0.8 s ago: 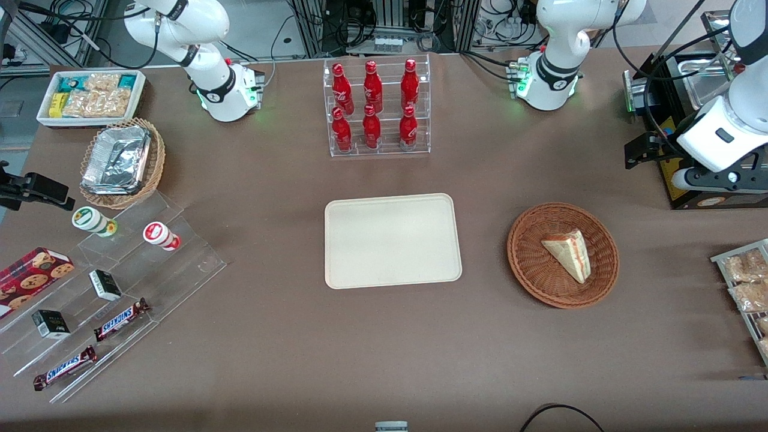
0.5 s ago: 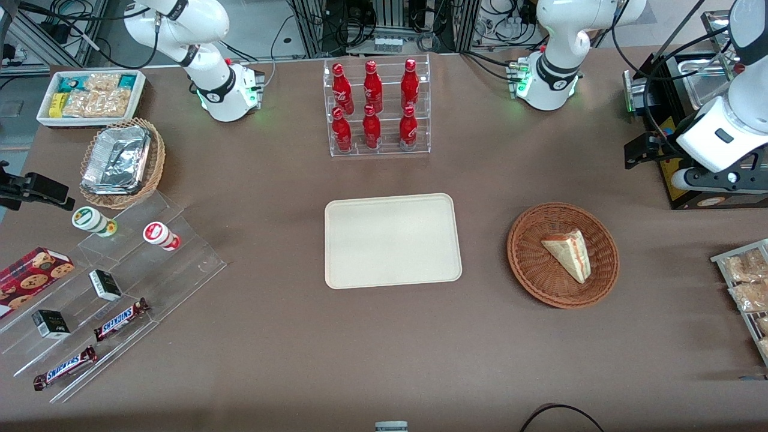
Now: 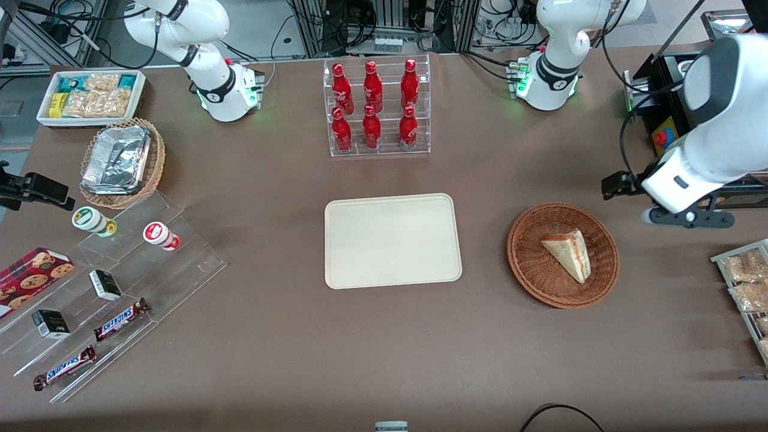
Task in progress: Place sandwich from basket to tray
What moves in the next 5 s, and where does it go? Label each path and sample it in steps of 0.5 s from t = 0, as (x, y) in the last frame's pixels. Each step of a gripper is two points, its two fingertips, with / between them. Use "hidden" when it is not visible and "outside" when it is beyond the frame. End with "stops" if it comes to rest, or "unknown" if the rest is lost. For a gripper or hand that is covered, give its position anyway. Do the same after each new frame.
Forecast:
triangular sandwich: (569, 253) (569, 253) (569, 253) (569, 253) (569, 253) (569, 253) (572, 252) (554, 253) (499, 253) (442, 251) (410, 247)
gripper: (607, 195)/(652, 198) (581, 223)/(620, 225) (572, 236)/(605, 227) (573, 251)/(593, 228) (567, 255)/(586, 232) (563, 256)/(577, 237) (568, 249)/(574, 242) (557, 244)/(562, 241) (498, 241)/(504, 239) (438, 238)/(444, 236) (399, 235)/(404, 233)

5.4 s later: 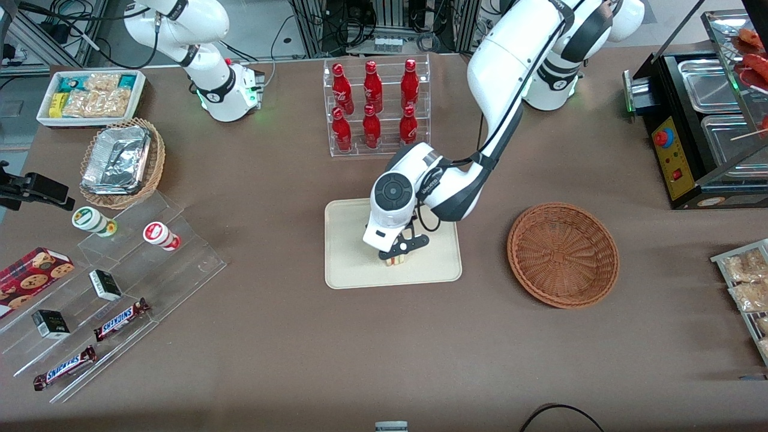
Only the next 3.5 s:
gripper: (389, 230)/(394, 228) (386, 230)/(391, 228) (386, 234)/(391, 232) (376, 237)/(399, 227) (399, 241)/(433, 228) (468, 258)/(506, 249) (533, 235)/(575, 235) (596, 196)/(641, 205)

